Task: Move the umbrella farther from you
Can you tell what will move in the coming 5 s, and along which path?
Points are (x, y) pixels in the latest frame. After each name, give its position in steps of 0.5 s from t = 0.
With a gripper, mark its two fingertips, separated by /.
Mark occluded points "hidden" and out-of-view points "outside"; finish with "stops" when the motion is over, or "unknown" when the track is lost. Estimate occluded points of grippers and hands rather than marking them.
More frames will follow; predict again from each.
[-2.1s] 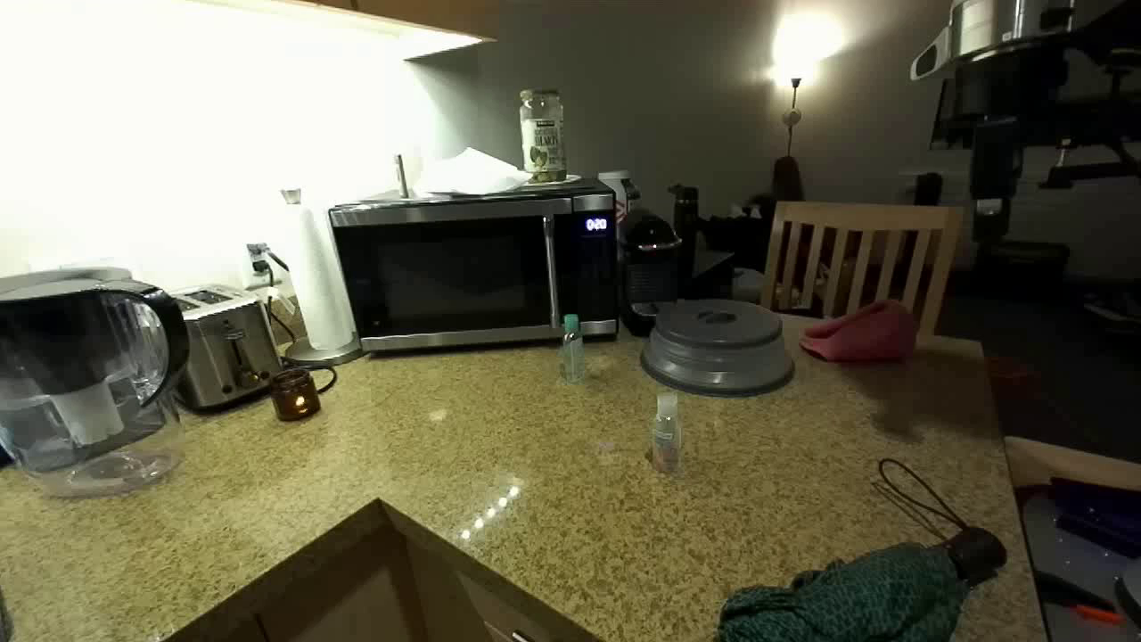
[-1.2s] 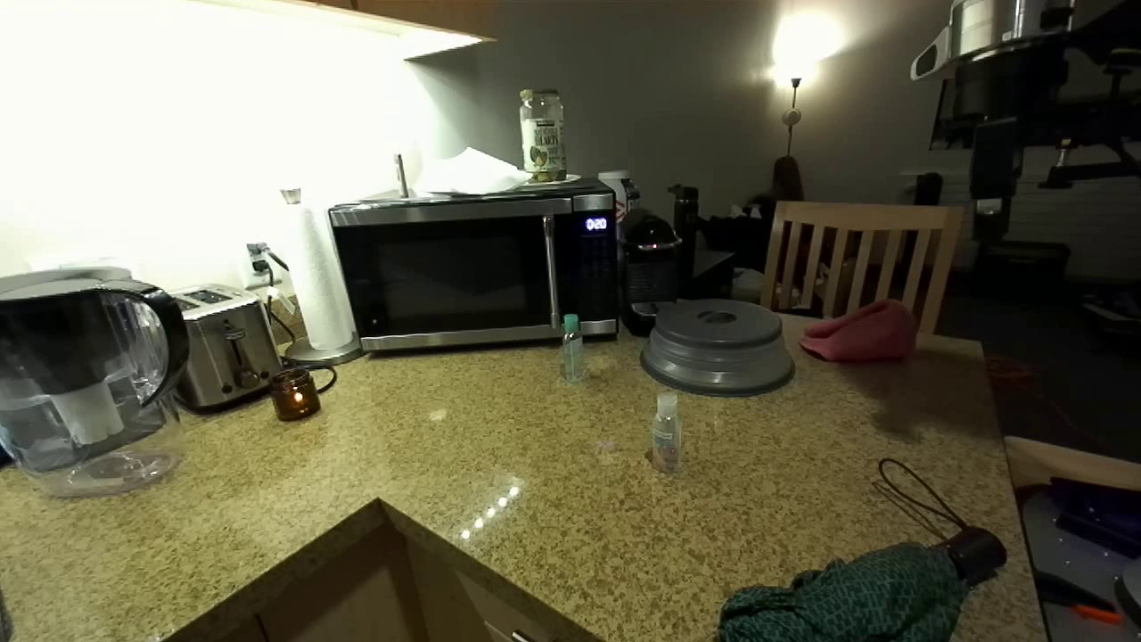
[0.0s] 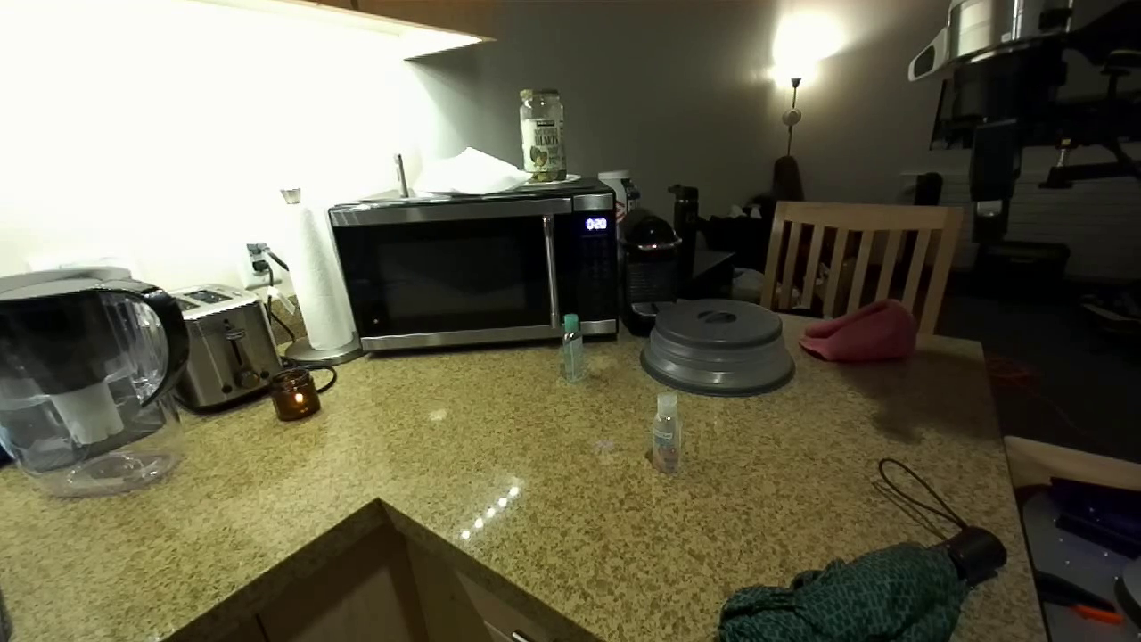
gripper: (995, 236)/(987, 244) (978, 263)/(986, 275) (932, 289)/(959, 300) (897, 315)/(938, 330) (884, 333)/(941, 351) (888, 355)/(967, 374) (868, 374)/(954, 402) (810, 431)/(873, 477) (779, 489)/(838, 558) stops

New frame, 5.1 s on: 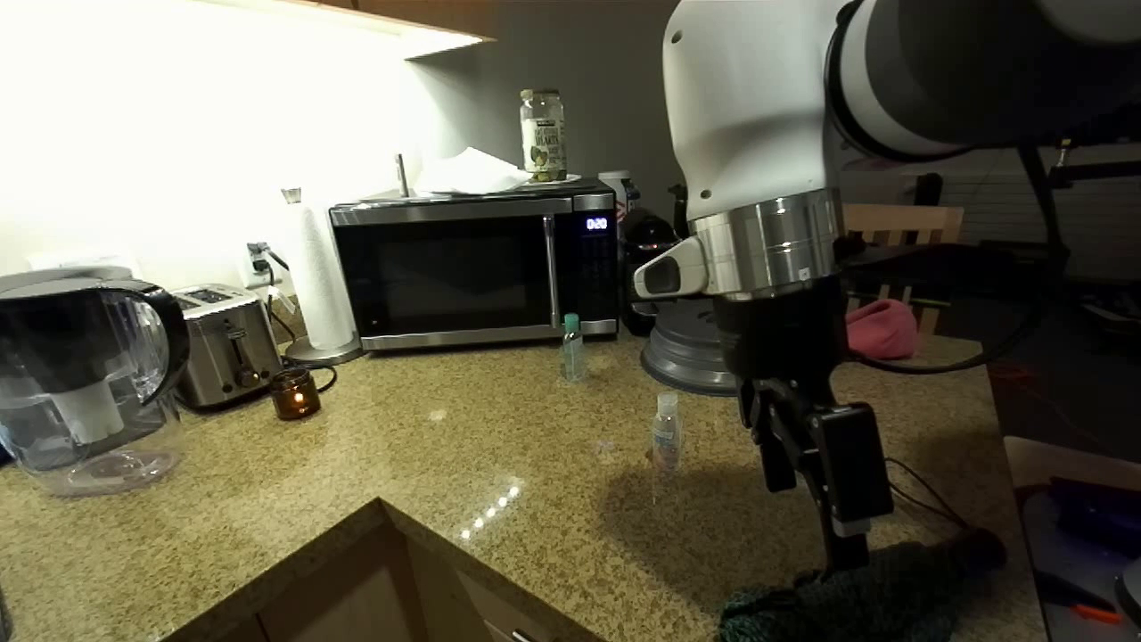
gripper: (784, 490)/(844, 561) (784, 490)/(844, 561) (784, 490)/(845, 561) (789, 513)/(871, 592) (796, 544)/(897, 623) (799, 568)/outside (752, 575)/outside (743, 578)/outside (799, 567)/outside (832, 572)/outside (820, 579)/outside

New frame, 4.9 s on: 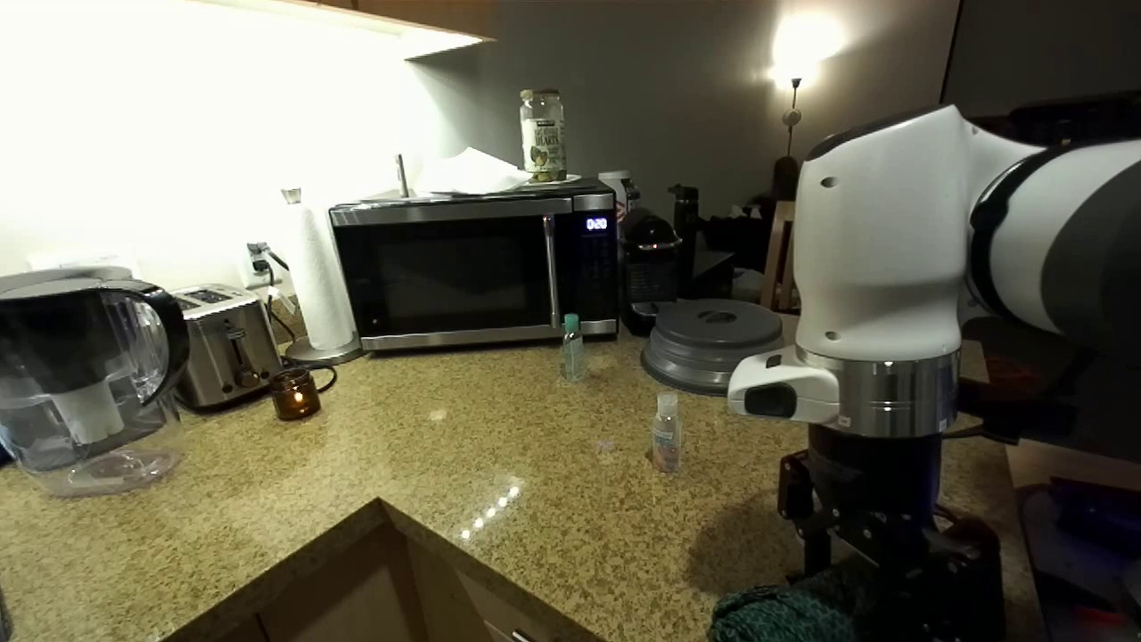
green folded umbrella: (856, 594) (856, 594) (856, 594) (845, 583) (813, 556) (783, 529) (759, 483) (734, 436) (720, 378) (707, 318) (689, 266)
gripper: (823, 578)/outside (814, 599)/outside (825, 623)/outside (816, 605)/outside (780, 561)/(811, 600) (734, 552)/(747, 595) (710, 500)/(723, 538) (707, 457)/(723, 487) (712, 370)/(730, 388) (704, 305)/(724, 317) (674, 288)/(693, 296)

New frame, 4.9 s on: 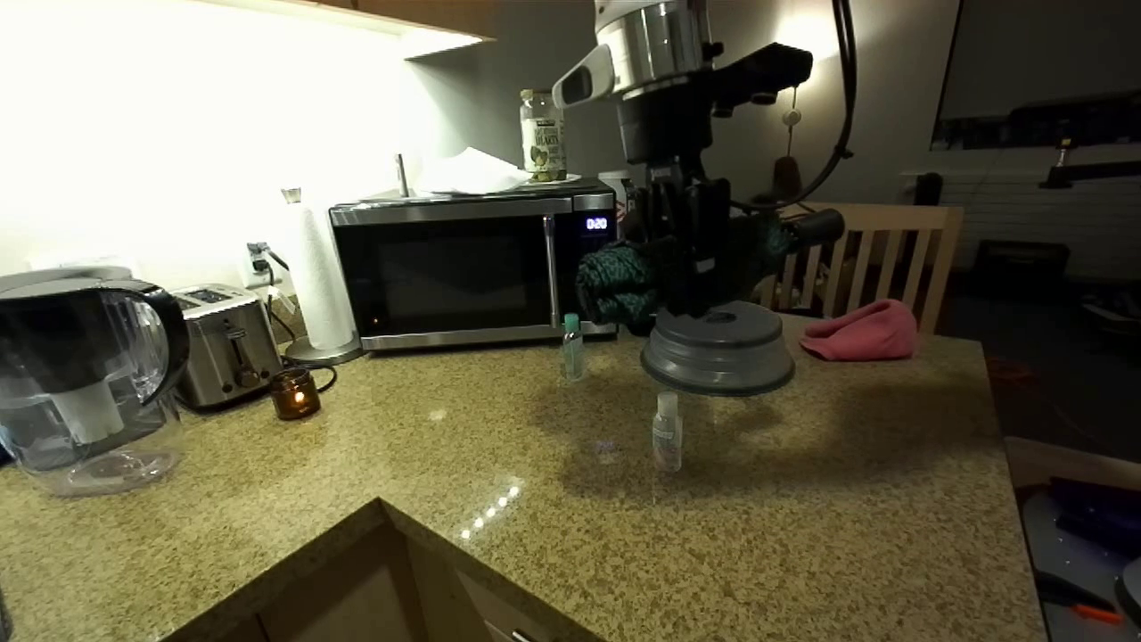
green folded umbrella: (695, 266) (649, 270) (619, 275) (614, 275) (610, 276) (606, 280) (606, 285) (608, 287) (605, 290) (601, 295) (593, 305)
gripper: (679, 288)/(699, 297) (637, 290)/(655, 295) (610, 298)/(625, 302) (600, 301)/(613, 306) (602, 297)/(614, 303) (597, 296)/(609, 303) (598, 304)/(608, 311) (599, 304)/(609, 311) (598, 308)/(608, 317) (593, 309)/(602, 318) (581, 316)/(587, 327)

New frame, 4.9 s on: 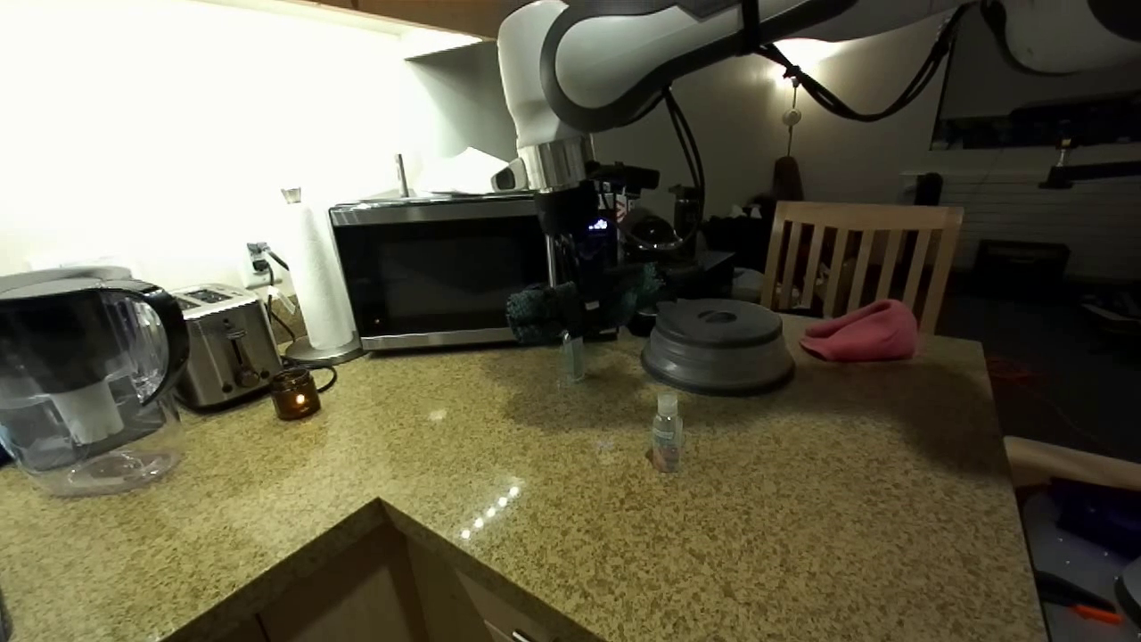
green folded umbrella: (595, 300) (587, 318) (590, 343) (592, 355) (593, 367) (588, 383) (582, 393) (585, 405) stops
gripper: (586, 314)/(593, 324) (575, 329)/(581, 340) (581, 362)/(586, 372) (582, 366)/(587, 377) (586, 382)/(593, 393) (578, 393)/(584, 405) (571, 405)/(577, 417) (576, 413)/(581, 426) (575, 409)/(582, 426) (569, 374)/(579, 398) (593, 339)/(597, 363)

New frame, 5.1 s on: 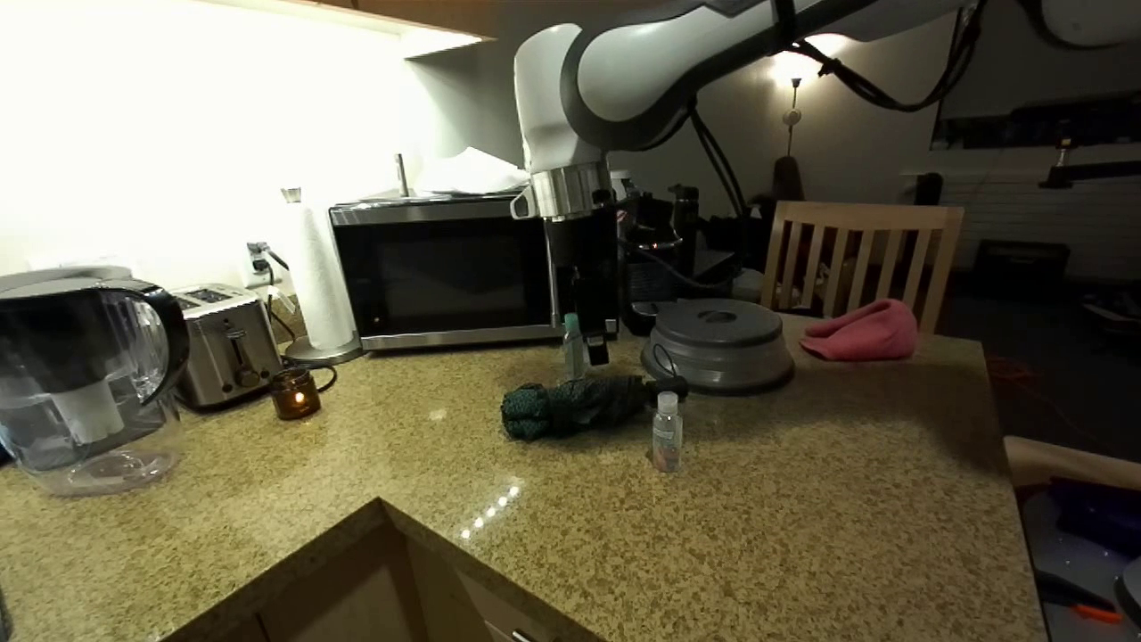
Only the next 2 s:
gripper: (601, 339)/(600, 363) (653, 343)/(632, 364) (689, 340)/(654, 358) (709, 324)/(673, 340) (714, 321)/(679, 336)

